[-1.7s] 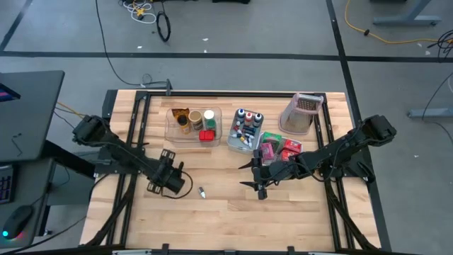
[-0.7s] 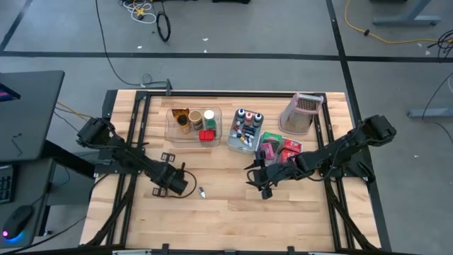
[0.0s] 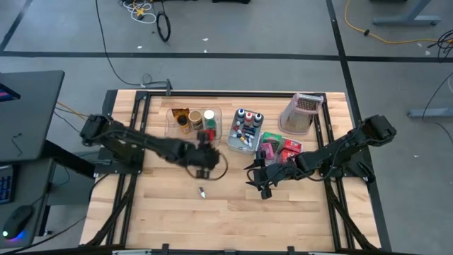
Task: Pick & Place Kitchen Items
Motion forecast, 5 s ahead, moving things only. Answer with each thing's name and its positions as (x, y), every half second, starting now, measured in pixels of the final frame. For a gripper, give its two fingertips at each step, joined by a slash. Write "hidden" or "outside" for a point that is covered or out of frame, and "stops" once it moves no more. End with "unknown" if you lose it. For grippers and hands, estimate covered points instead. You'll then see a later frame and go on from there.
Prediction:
small gray bottle with white cap: (202, 192) (202, 192) (202, 192) (202, 192) (202, 192) (202, 192) (202, 192) (207, 186) (219, 170) (232, 154) (244, 138)
robot's left gripper: (214, 151)/(213, 155) (240, 132)/(240, 136) (241, 130)/(241, 134) (239, 128)/(239, 135) (238, 136)/(238, 145) (218, 170)/(215, 178) (205, 186)/(201, 193) (203, 189)/(200, 196) (210, 186)/(209, 189) (236, 149)/(236, 153) (243, 133)/(243, 138)

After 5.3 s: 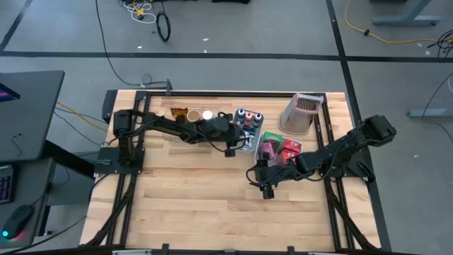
small gray bottle with white cap: (245, 140) (237, 145) stops
robot's left gripper: (244, 133)/(244, 138) (240, 122)/(242, 130) (209, 117)/(211, 124) (179, 118)/(182, 124) (169, 118)/(172, 124) (170, 121)/(173, 127) (173, 126)/(175, 133) (178, 135)/(179, 142) stops
robot's right gripper: (249, 183)/(248, 171) (244, 184)/(242, 171) (249, 177)/(248, 164) (270, 159)/(268, 145) (283, 152)/(283, 139) (290, 153)/(289, 141) (286, 154)/(285, 142) stops

